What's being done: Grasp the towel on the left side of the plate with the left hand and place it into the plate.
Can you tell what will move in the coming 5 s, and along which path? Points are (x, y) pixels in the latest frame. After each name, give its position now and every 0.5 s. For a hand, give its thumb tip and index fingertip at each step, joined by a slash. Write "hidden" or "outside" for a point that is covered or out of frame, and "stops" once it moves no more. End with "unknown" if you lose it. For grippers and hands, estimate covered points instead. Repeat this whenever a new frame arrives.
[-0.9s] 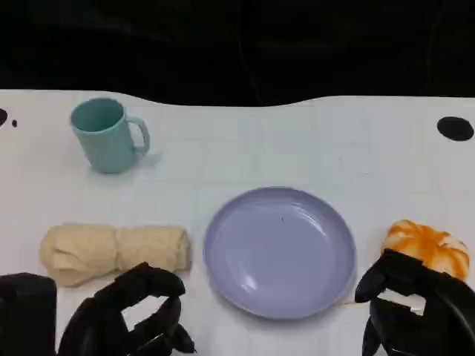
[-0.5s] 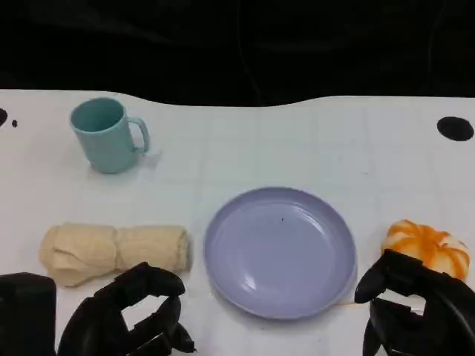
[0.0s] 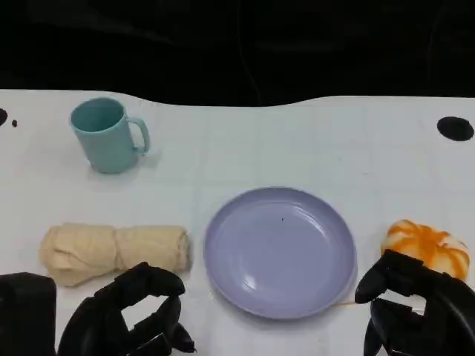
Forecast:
rolled beige towel: (114, 252) (114, 252) (114, 252) (114, 252) (114, 252) (112, 249) (112, 238) (131, 213) (211, 196) (262, 216) (266, 231)
left robot hand: (175, 300)/(180, 290) (152, 273)/(169, 256) (136, 268)/(154, 216) (123, 265)/(141, 188) (119, 268)/(143, 206) (119, 264)/(136, 222) (122, 257)/(132, 212) (144, 237)/(148, 182) (221, 224)/(227, 165) (253, 237)/(278, 192) (251, 242)/(291, 181)
right robot hand: (375, 302)/(359, 300) (373, 304)/(356, 300) (373, 304)/(357, 301) (374, 305)/(357, 301) (373, 306)/(357, 302) (375, 306)/(358, 302) (375, 308)/(360, 303) (373, 307)/(360, 303) (376, 307)/(363, 304) (380, 310)/(367, 305) (380, 310)/(366, 306)

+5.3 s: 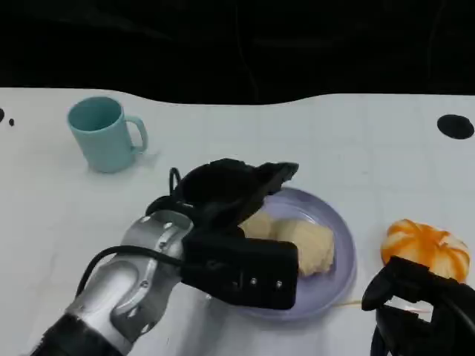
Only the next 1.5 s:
left robot hand: (246, 243)/(295, 168) (214, 266)/(247, 217) (182, 288)/(199, 265) (163, 301)/(171, 294)

